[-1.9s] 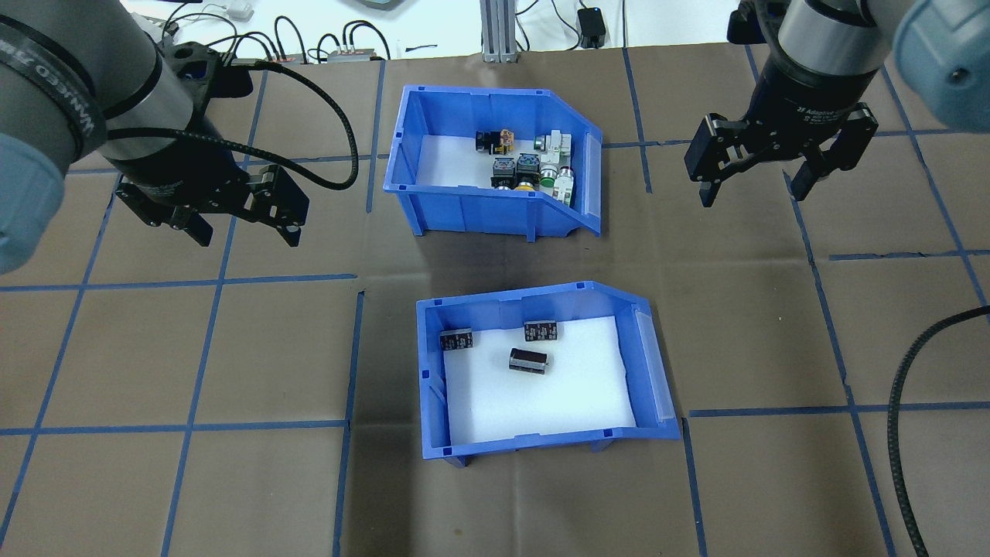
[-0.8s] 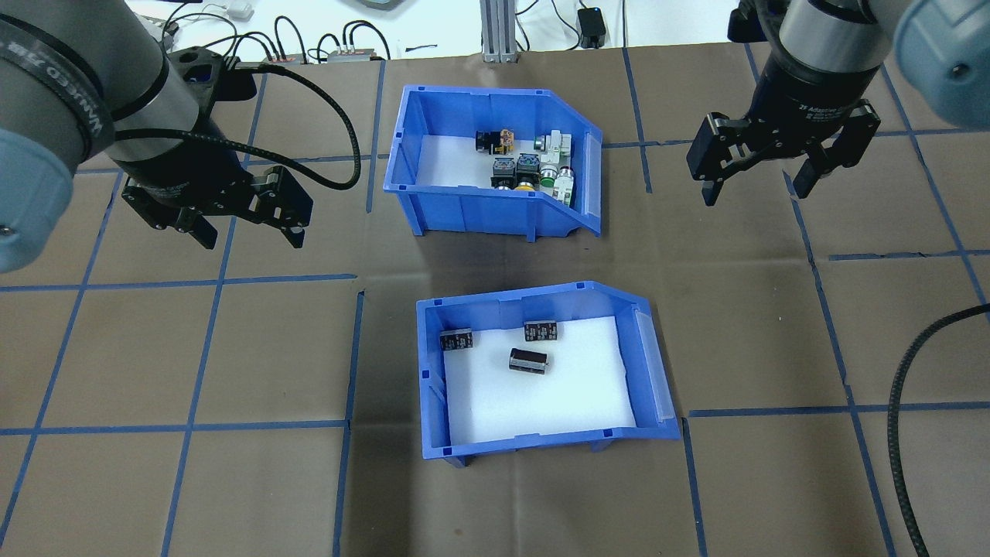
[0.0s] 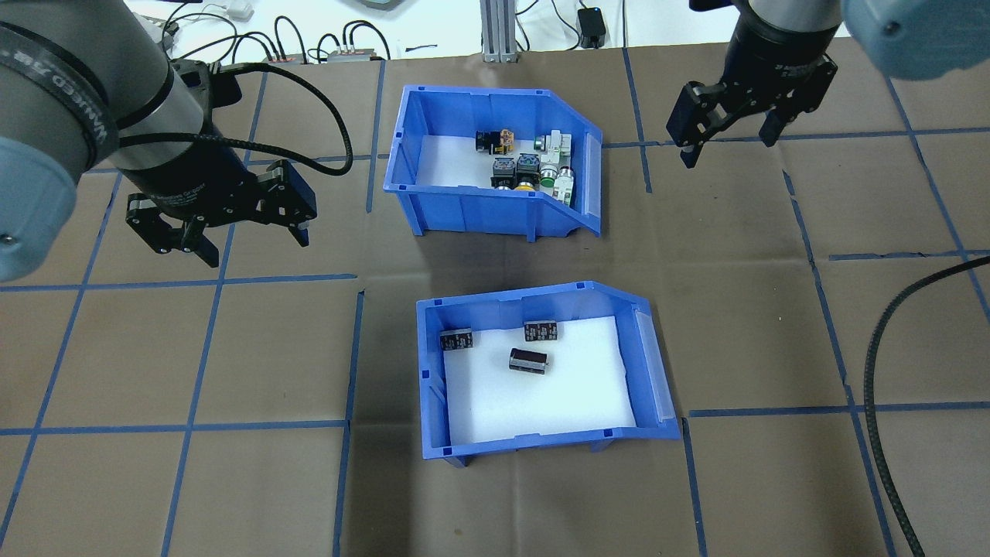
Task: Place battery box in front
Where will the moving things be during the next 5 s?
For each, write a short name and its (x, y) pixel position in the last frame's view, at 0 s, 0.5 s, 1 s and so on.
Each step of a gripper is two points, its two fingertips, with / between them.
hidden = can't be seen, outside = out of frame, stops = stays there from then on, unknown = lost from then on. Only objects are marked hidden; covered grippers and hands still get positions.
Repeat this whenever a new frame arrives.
blue bin with black batteries: (543, 371) (543, 371) (543, 371) (543, 371) (543, 371) (543, 371) (543, 371) (543, 371) (543, 360) (526, 333) (448, 286)
blue bin with push buttons: (495, 162) (495, 162) (495, 162) (495, 162) (495, 162) (495, 162) (495, 160) (497, 148) (522, 114) (607, 73) (724, 84)
left gripper: (213, 265)/(305, 244) (245, 365)/(321, 303) (335, 451)/(365, 361) (438, 457)/(443, 367) (499, 456)/(492, 371) (519, 466)/(512, 385) (519, 470)/(514, 418) (517, 463)/(514, 435) (522, 448)/(519, 421) (494, 423)/(493, 397) (405, 375)/(407, 350)
right gripper: (688, 166)/(767, 144) (634, 105)/(687, 63) (562, 110)/(590, 48) (497, 160)/(503, 87) (469, 195)/(465, 120) (467, 208)/(463, 137) (471, 208)/(469, 167) (475, 196)/(474, 170) (519, 151)/(515, 126) (612, 108)/(609, 85) (729, 117)/(730, 91)

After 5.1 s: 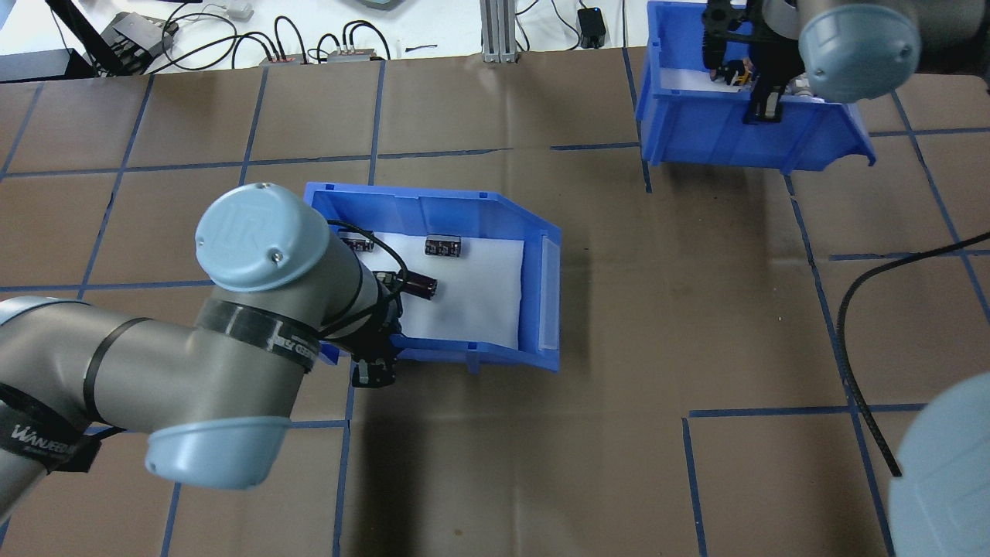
blue bin with black batteries: (428, 275) (395, 214) (434, 159) (493, 142) (531, 137) stops
blue bin with push buttons: (750, 88) (817, 110) (839, 140) (841, 165) (834, 185) (828, 198) (802, 227) (740, 276) (690, 306) (640, 317) (586, 317)
left gripper: (384, 364)/(387, 339) (344, 283)/(349, 260) (387, 220)/(391, 197) (449, 198)/(451, 175) (498, 191)/(497, 167) (500, 190)/(498, 149) (455, 186)/(468, 128) (346, 175)/(403, 131) (287, 173)/(368, 160) (258, 205)/(345, 210) (253, 238)/(341, 244)
right gripper: (755, 121)/(756, 94) (838, 147)/(836, 121) (890, 183)/(884, 158) (895, 214)/(890, 188) (890, 236)/(885, 210) (885, 252)/(881, 226) (856, 288)/(852, 261) (784, 348)/(781, 322) (721, 385)/(719, 359) (655, 401)/(653, 375) (580, 411)/(578, 383)

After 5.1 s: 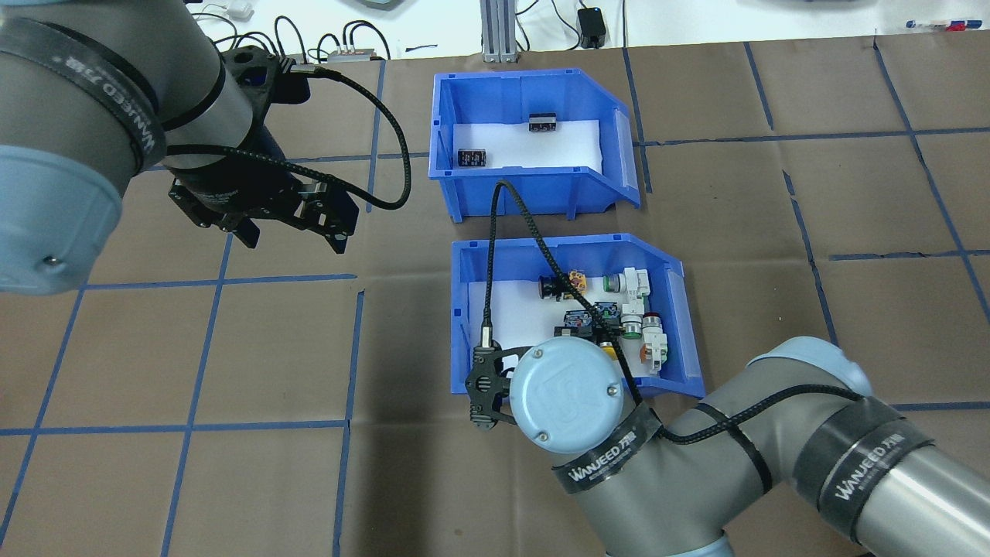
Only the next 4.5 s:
blue bin with push buttons: (574, 317) (563, 325) (560, 333) stops
right gripper: (563, 413)/(562, 385) (550, 419)/(549, 391) (545, 422)/(544, 394) (550, 429)/(544, 364) (577, 369)/(580, 286) (624, 263)/(661, 193) (673, 208)/(751, 175) (679, 185)/(766, 183) stops

